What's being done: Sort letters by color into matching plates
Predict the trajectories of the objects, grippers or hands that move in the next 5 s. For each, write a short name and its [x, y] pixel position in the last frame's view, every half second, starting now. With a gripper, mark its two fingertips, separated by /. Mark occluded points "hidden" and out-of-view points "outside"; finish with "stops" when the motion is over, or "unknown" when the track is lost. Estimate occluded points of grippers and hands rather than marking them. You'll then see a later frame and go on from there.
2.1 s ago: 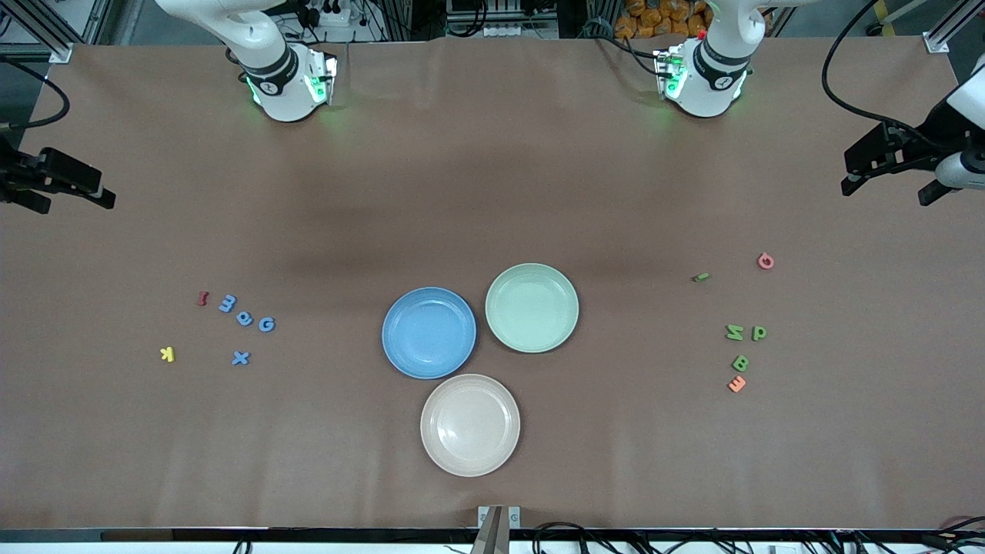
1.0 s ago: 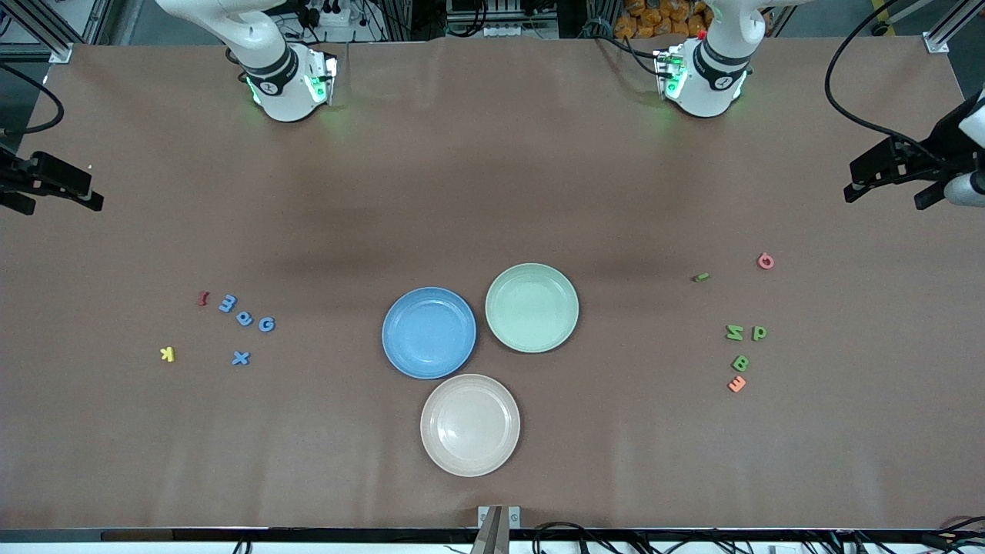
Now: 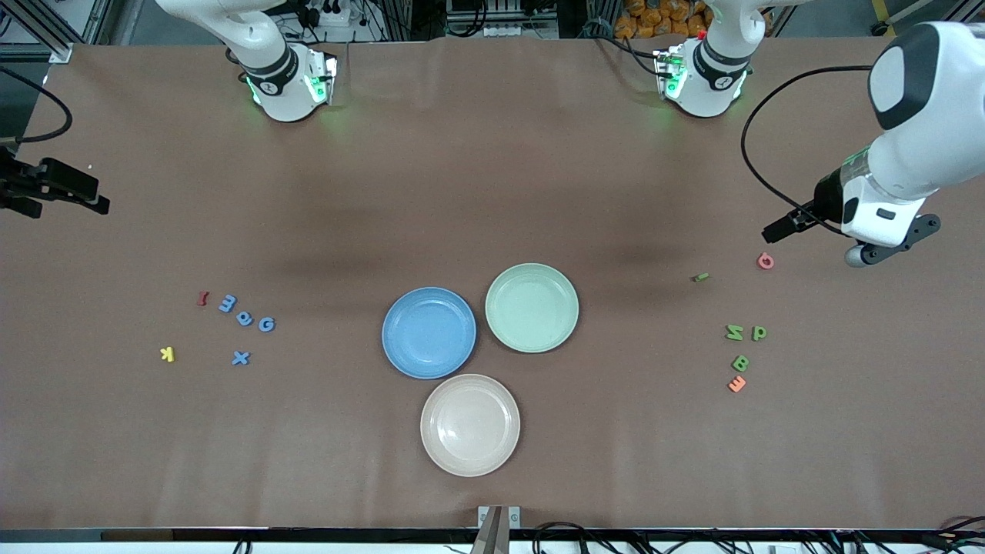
robot's left gripper: [767, 238]/[809, 217] [744, 258]/[772, 227] [724, 270]/[740, 235] [715, 290]/[720, 253] [714, 301]/[709, 264] [706, 302]/[701, 265] [703, 301]/[699, 264] [702, 301]/[699, 265] [702, 301]/[699, 268] [700, 289]/[699, 283] [700, 293]/[699, 289]
robot's right gripper: [45, 212]/[107, 209] [52, 216]/[113, 213] [65, 232]/[123, 231] [106, 245]/[154, 260] [156, 264]/[193, 288] [175, 280]/[208, 304] [189, 291]/[217, 316] [200, 295]/[228, 319] [200, 289]/[228, 312] [204, 289]/[232, 311] [213, 290]/[241, 311]

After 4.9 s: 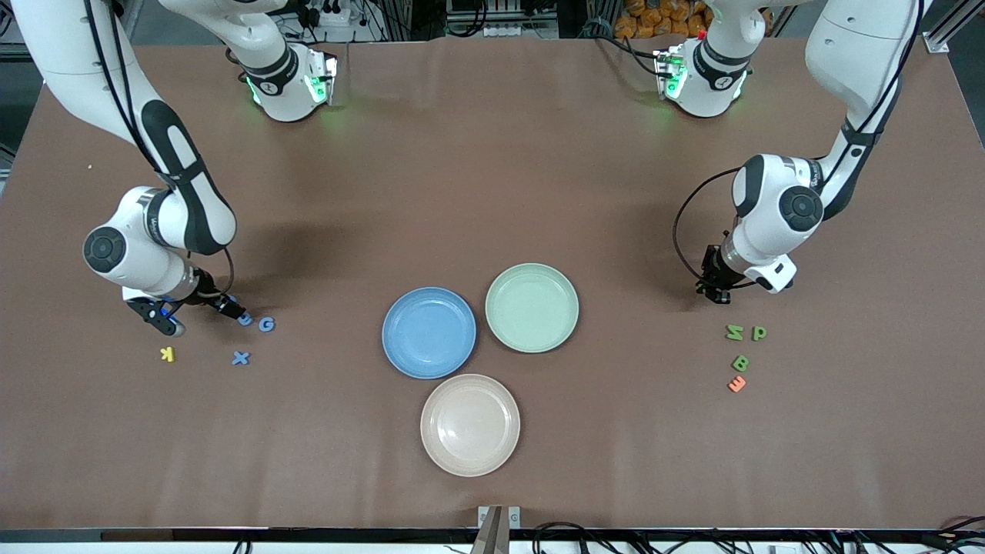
small green letter: [702, 283] [680, 296] [624, 305] [560, 315] [528, 323] [523, 328] stops
robot's left gripper: [700, 292]/[700, 288] [681, 304]/[681, 300] [629, 312]/[630, 308] [555, 317]/[556, 314] [523, 321]/[525, 318] [521, 329]/[531, 309] [529, 333]/[549, 303] [569, 331]/[602, 308] [612, 331]/[652, 316] [662, 332]/[706, 323] [701, 332]/[746, 329]
robot's right gripper: [213, 290]/[241, 311] [213, 290]/[241, 311] [214, 291]/[242, 312] [218, 296]/[247, 315] [206, 320]/[242, 331] [215, 332]/[254, 336] [218, 338]/[256, 341] [222, 345]/[259, 348] [228, 347]/[254, 350] stops

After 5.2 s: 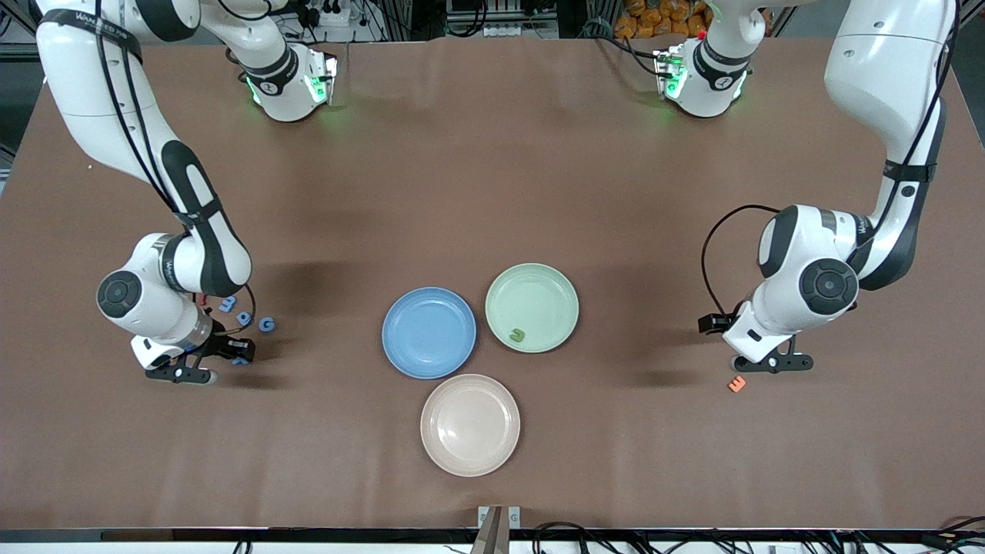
blue letter X: [240, 359] [241, 361] [261, 361] [318, 347] [385, 332] [413, 331] stops
green letter N: hidden hidden [734, 332] hidden [734, 332] [733, 333] [731, 335] [708, 336] [653, 326] [593, 314] [574, 316]
robot's left gripper: [709, 331]/[754, 329] [715, 331]/[760, 330] [724, 335]/[768, 336] [710, 336]/[751, 337] [710, 332]/[750, 333] [715, 333]/[747, 333] [722, 335]/[737, 335] [700, 338]/[714, 337] [650, 329]/[664, 326] [583, 314]/[598, 310] [546, 308]/[566, 302]
robot's right gripper: [229, 355]/[250, 357] [232, 358]/[246, 360] [250, 363]/[265, 363] [307, 351]/[323, 350] [381, 333]/[396, 331] [397, 333]/[422, 329] [374, 339]/[415, 331] [291, 363]/[335, 352] [247, 351]/[289, 353] [245, 334]/[274, 362] [224, 326]/[236, 366]

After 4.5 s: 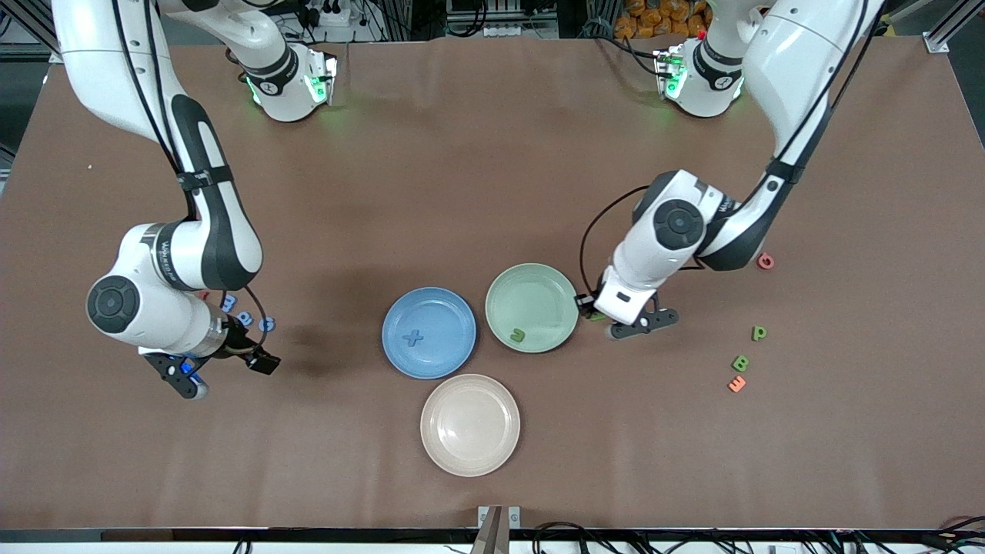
green letter N: [594, 314] [575, 316] [555, 317] [543, 319] stops
blue letter G: [266, 325] [266, 325] [266, 325] [266, 325] [266, 325] [266, 325] [266, 325] [266, 325] [268, 325] [272, 326] [297, 331]
robot's left gripper: [586, 314]/[601, 311] [547, 307]/[565, 301] [558, 316]/[597, 303] [619, 332]/[658, 319] [679, 331]/[721, 325] [734, 326]/[778, 327] [757, 321]/[802, 328] [752, 325]/[794, 334] [745, 328]/[786, 337] [745, 329]/[786, 338] [747, 333]/[776, 337]
robot's right gripper: [245, 335]/[275, 362] [224, 326]/[237, 366] [232, 335]/[230, 377] [242, 324]/[240, 363] [249, 318]/[247, 357] [262, 314]/[261, 352] [265, 313]/[266, 349] [267, 317]/[269, 341] [267, 320]/[269, 337] [269, 321]/[275, 333] [288, 334]/[300, 341]

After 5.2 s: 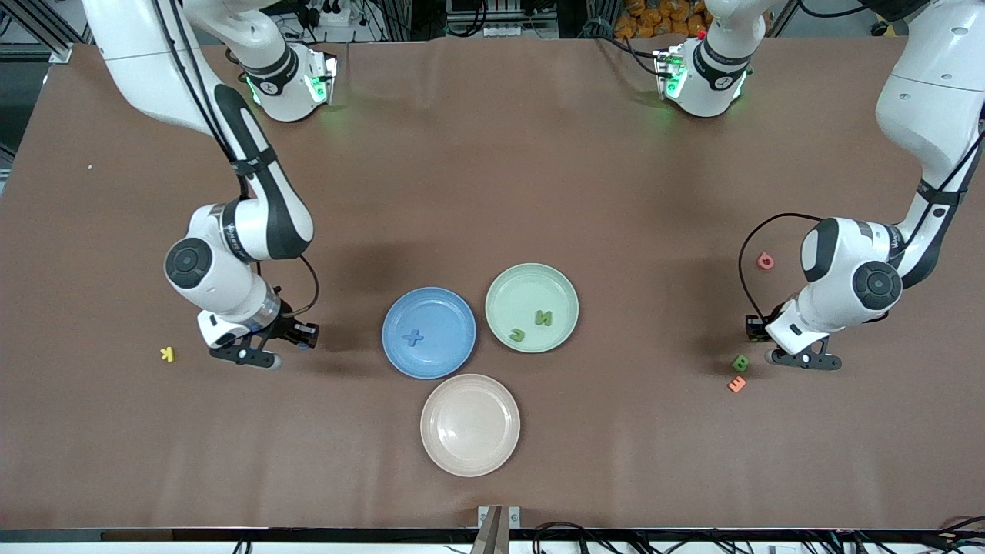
blue letter G: [309, 334] [372, 325] [409, 324] [425, 328] stops
robot's left gripper: [751, 336]/[766, 338] [747, 339]/[759, 340] [702, 343]/[713, 342] [610, 325]/[621, 322] [561, 309]/[573, 306] [559, 316]/[592, 305] [593, 338]/[631, 324] [639, 349]/[678, 335] [697, 360]/[733, 340] [722, 359]/[754, 336] [737, 362]/[767, 337]
robot's right gripper: [298, 340]/[312, 343] [358, 338]/[374, 335] [404, 335]/[421, 330] [383, 347]/[423, 332] [321, 366]/[362, 349] [257, 380]/[295, 354] [233, 365]/[263, 334] [214, 345]/[242, 314] [224, 339]/[252, 310] [227, 339]/[254, 311] [233, 334]/[248, 318]

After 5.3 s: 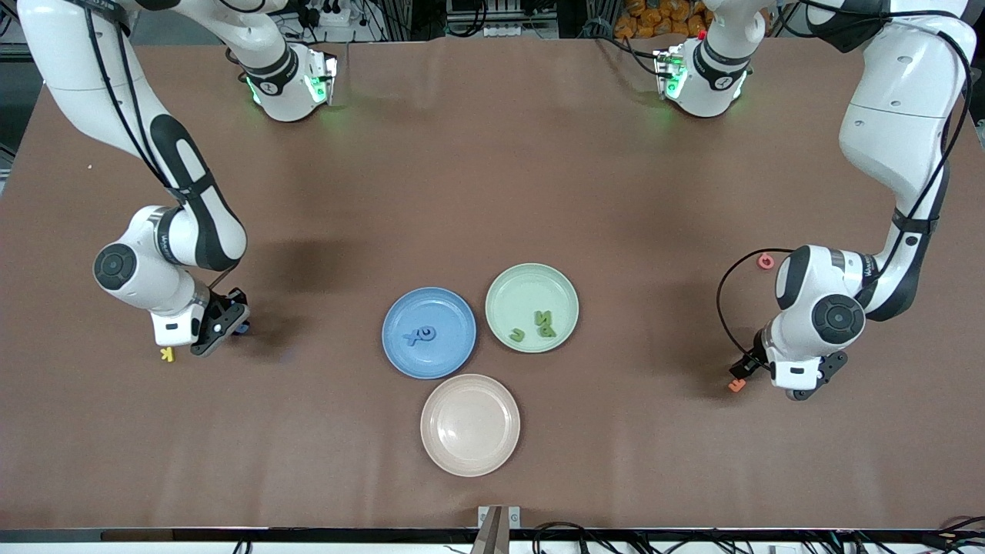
blue rounded letter: [242, 326] [246, 326] [272, 329] [301, 331] [346, 329] [393, 327] [417, 330] stops
robot's left gripper: [738, 369]/[766, 342] [737, 373]/[770, 352] [728, 365]/[767, 354] [732, 355]/[774, 356] [739, 355]/[780, 360] [734, 354]/[775, 359] [731, 357]/[772, 362] stops
robot's right gripper: [236, 332]/[245, 322] [237, 331]/[246, 323] [256, 336]/[265, 329] [285, 340]/[296, 335] [331, 337]/[343, 335] [389, 327]/[400, 325] [408, 333]/[424, 331] [394, 335]/[434, 328] [361, 343]/[402, 332] [278, 349]/[320, 333] [224, 351]/[268, 334]

